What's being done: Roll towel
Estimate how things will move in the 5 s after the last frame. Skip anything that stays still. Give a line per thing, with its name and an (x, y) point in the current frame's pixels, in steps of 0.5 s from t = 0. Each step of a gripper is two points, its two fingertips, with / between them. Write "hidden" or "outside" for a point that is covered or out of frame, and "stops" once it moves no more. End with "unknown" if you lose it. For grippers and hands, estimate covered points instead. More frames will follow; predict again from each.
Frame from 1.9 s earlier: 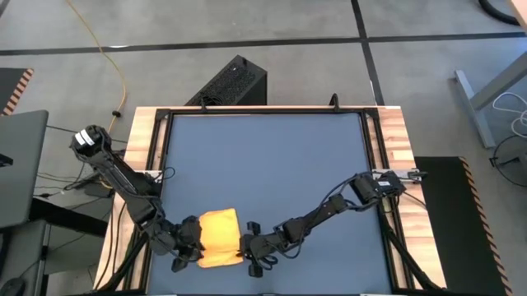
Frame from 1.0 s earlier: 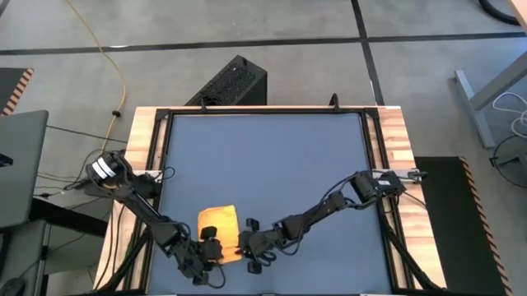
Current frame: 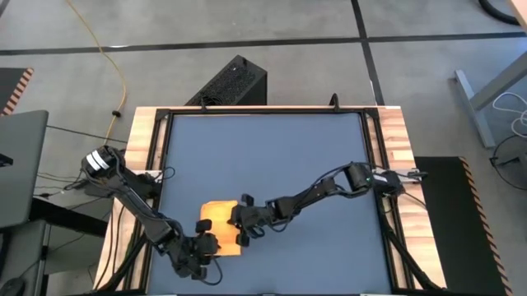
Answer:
orange towel: (220, 229) (220, 229) (221, 232) (222, 233) (222, 233) (222, 231) (222, 232) (222, 236) (216, 246) stops
robot's left gripper: (221, 250)/(221, 257) (218, 245)/(218, 252) (217, 246)/(217, 252) (220, 249)/(219, 256) (221, 247)/(220, 254) (218, 247)/(218, 254) (212, 241)/(212, 248) (205, 250)/(205, 257) (201, 260)/(200, 267) (197, 256)/(196, 263) (210, 259)/(209, 266)
robot's right gripper: (227, 222)/(227, 222) (229, 224)/(229, 224) (230, 226)/(230, 226) (237, 265)/(237, 262) (237, 262)/(234, 252) (236, 254)/(235, 247) (234, 254)/(234, 253) (234, 258)/(234, 257) (236, 264)/(236, 263) stops

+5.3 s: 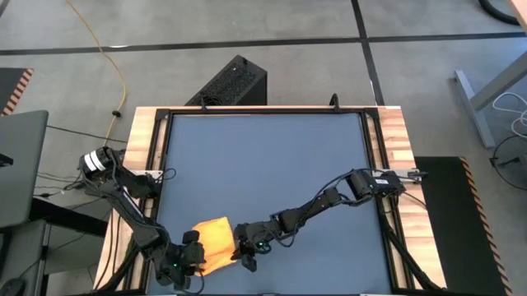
robot's left gripper: (205, 264)/(204, 271) (204, 264)/(202, 271) (201, 277)/(198, 285) (206, 277)/(203, 285) (206, 273)/(203, 282) (202, 273)/(200, 278) (208, 264)/(206, 274) (204, 264)/(201, 278) (202, 257)/(201, 270) (202, 254)/(202, 266) (202, 266)/(202, 266)

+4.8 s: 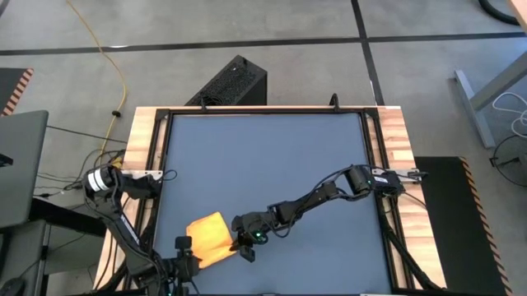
orange towel: (210, 241) (211, 244) (211, 244) (210, 244) (205, 243) (199, 236) (197, 236) stops
robot's left gripper: (202, 262)/(202, 269) (201, 275)/(201, 275) (196, 268)/(196, 268) (196, 264)/(197, 265) (192, 264)/(192, 264) (187, 257)/(187, 257) stops
robot's right gripper: (230, 250)/(230, 249) (230, 253)/(230, 252) (230, 244)/(230, 243) (231, 237)/(231, 235) (231, 236)/(231, 227) (229, 262)/(224, 254) (225, 255)/(219, 247) (216, 249)/(211, 242) (216, 244)/(211, 237) (218, 240)/(214, 232) (219, 236)/(214, 228)

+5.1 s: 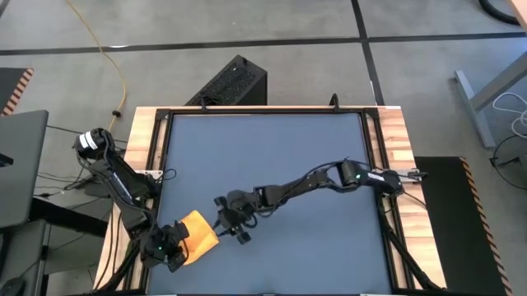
orange towel: (194, 238) (194, 238) (197, 238) (205, 237) (209, 236) stops
robot's left gripper: (184, 258)/(185, 258) (185, 257)/(186, 259) (182, 258)/(183, 261) (187, 254)/(188, 257) (215, 249)/(215, 253) (221, 246)/(221, 246) (216, 244)/(216, 244) (216, 245)/(216, 245) (212, 247)/(212, 247) stops
robot's right gripper: (216, 238)/(212, 230) (209, 245)/(205, 236) (212, 239)/(212, 238) (232, 239)/(232, 239) (233, 238)/(233, 238) (233, 238)/(233, 238) (232, 243)/(232, 240) (233, 239)/(232, 235) (233, 239)/(232, 234) (225, 253)/(221, 247) (225, 250)/(217, 238)

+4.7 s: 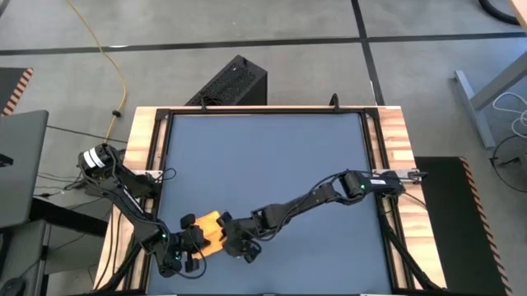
robot's right gripper: (227, 251)/(220, 242) (223, 251)/(216, 239) (224, 244)/(221, 239) (228, 248)/(228, 247) (228, 245)/(228, 243) (227, 243)/(227, 241) (225, 241)/(226, 233) (228, 232)/(228, 222) (225, 252)/(218, 241) (224, 249)/(217, 238) (224, 247)/(221, 239)

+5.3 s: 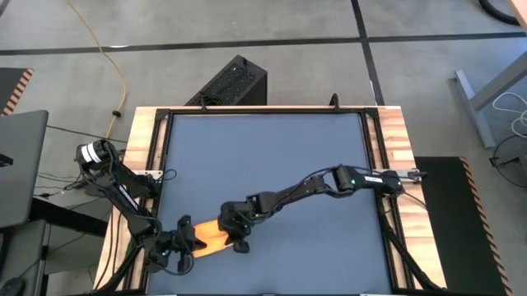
robot's left gripper: (206, 248)/(206, 248) (208, 240)/(208, 240) (208, 238)/(208, 238) (207, 234)/(207, 234) (206, 235)/(206, 235) (206, 235)/(206, 235) (208, 237)/(208, 237) (207, 233)/(207, 233) (202, 219)/(202, 219) (213, 224)/(213, 224) (215, 228)/(215, 228)
robot's right gripper: (225, 245)/(225, 244) (229, 240)/(229, 238) (229, 237)/(231, 231) (236, 229)/(236, 218) (226, 242)/(221, 230) (226, 235)/(223, 225) (228, 234)/(228, 233) (228, 224)/(229, 223) stops

